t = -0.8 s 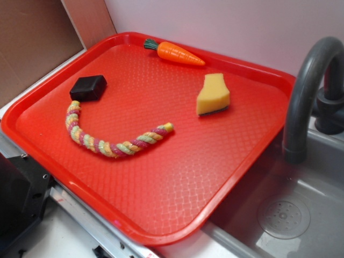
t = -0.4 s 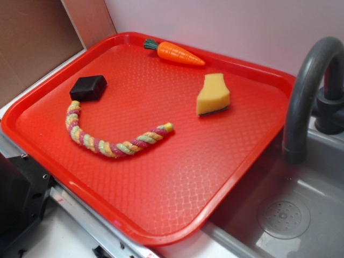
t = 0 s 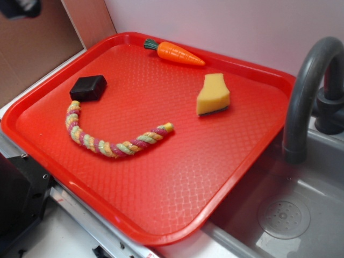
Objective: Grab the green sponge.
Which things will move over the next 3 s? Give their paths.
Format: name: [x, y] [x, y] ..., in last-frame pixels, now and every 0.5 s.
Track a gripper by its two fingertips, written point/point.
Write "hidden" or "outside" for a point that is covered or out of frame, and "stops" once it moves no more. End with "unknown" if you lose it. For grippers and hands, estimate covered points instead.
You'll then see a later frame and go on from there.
yellow sponge with green scouring pad: [213, 95] [213, 95] [213, 95] [213, 95] [213, 95] [207, 95] [191, 99]
robot's right gripper: [5, 19]/[41, 13] [77, 33]/[123, 19] [155, 52]/[201, 38] [187, 73]/[230, 61] [197, 93]/[237, 84] [206, 96]/[238, 90] [203, 92]/[221, 88]

